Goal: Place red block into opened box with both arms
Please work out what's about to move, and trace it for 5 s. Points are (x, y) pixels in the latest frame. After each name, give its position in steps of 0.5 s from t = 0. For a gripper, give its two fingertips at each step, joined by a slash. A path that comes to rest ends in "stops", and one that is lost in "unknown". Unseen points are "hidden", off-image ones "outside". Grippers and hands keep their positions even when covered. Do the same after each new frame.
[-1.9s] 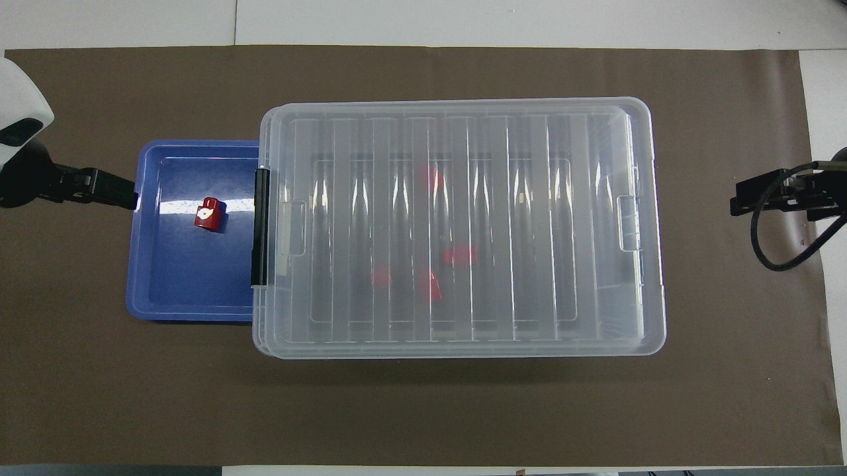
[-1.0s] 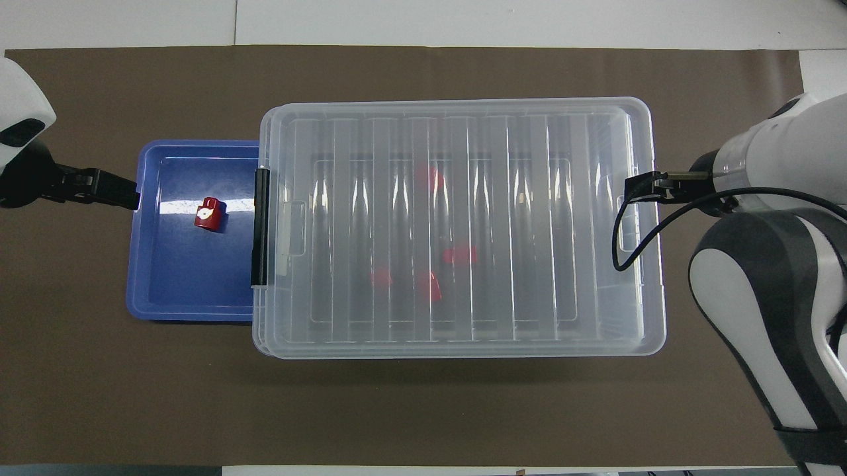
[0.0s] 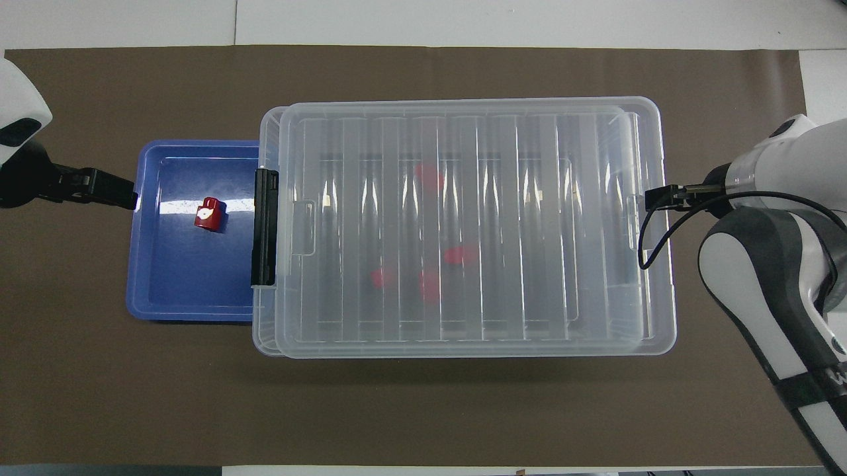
clear plastic box lid: (474, 227) (515, 228) (553, 229) (586, 229) (603, 229) stops
red block: (209, 213) (209, 213) (209, 213) (209, 213) (209, 213) (209, 213) (209, 213) (209, 213) (209, 213) (205, 212) (186, 199)
robot's left gripper: (125, 198)/(57, 192) (125, 198)/(57, 192) (125, 198)/(57, 192) (125, 198)/(57, 192) (131, 190)/(64, 185) (181, 197)/(125, 192) (218, 208)/(171, 200) (228, 220)/(183, 211) (224, 217)/(181, 209) (213, 214)/(196, 211) (183, 202)/(163, 199)
robot's right gripper: (705, 203)/(652, 203) (746, 202)/(693, 206) (782, 202)/(729, 209) (823, 201)/(769, 211) (839, 202)/(784, 212) (845, 202)/(790, 214) outside/(794, 203) (773, 197)/(706, 206) (743, 209)/(675, 213) stops

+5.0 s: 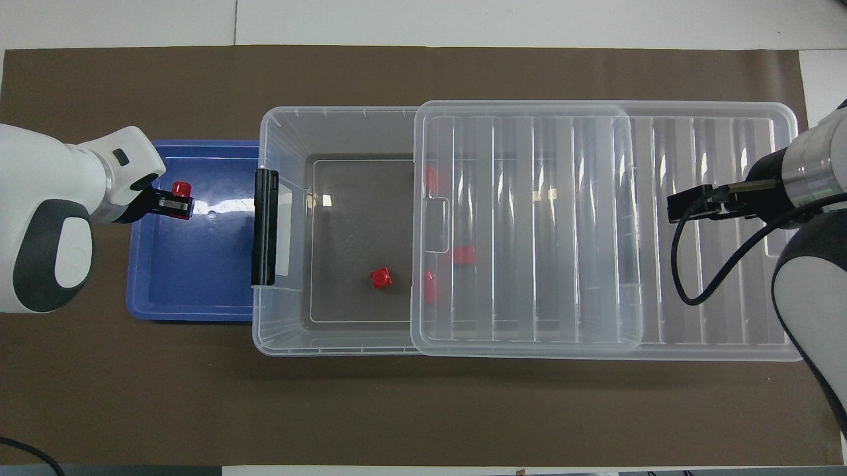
clear plastic box lid: (609, 229) (609, 229) (609, 229) (609, 229) (609, 229) (609, 229) (609, 229) (596, 228) (545, 226) (501, 226) (473, 226)
red block: (180, 200) (244, 196) (316, 202) (359, 204) stops
robot's left gripper: (185, 204)/(166, 201) (252, 199)/(230, 200) (339, 206)/(320, 209) (359, 202)/(342, 206) (367, 192)/(337, 200) (352, 187)/(300, 200) (274, 194)/(214, 200) (191, 186)/(132, 188) (130, 182)/(65, 180) (112, 196)/(43, 193) (114, 205)/(46, 200)
robot's right gripper: (745, 209)/(676, 213) (745, 209)/(677, 213) (748, 210)/(680, 213) (748, 210)/(680, 213) (769, 207)/(722, 209) (798, 201)/(797, 202) (843, 201)/(842, 201) (800, 199)/(799, 199) (738, 189)/(738, 189) (690, 187)/(689, 187) (668, 188)/(668, 188)

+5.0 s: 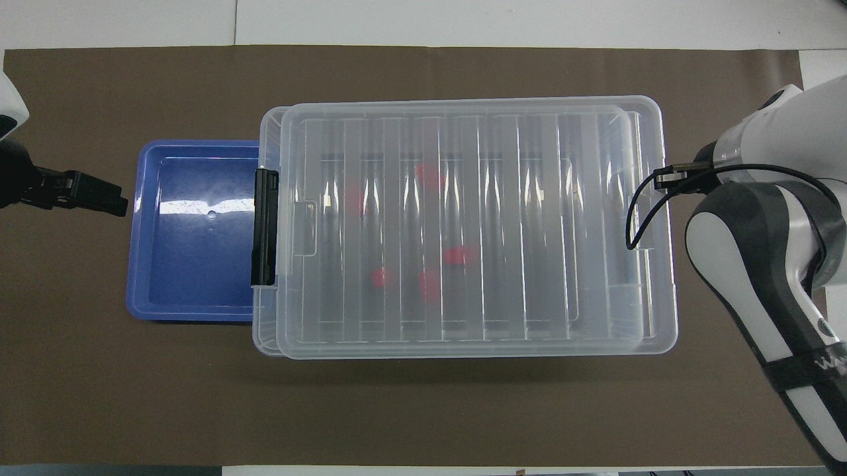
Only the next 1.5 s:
clear plastic box lid: (475, 226) (458, 227) stops
robot's right gripper: (670, 188)/(670, 188) (655, 191)/(654, 191) (676, 192)/(673, 192) (740, 200)/(685, 200)

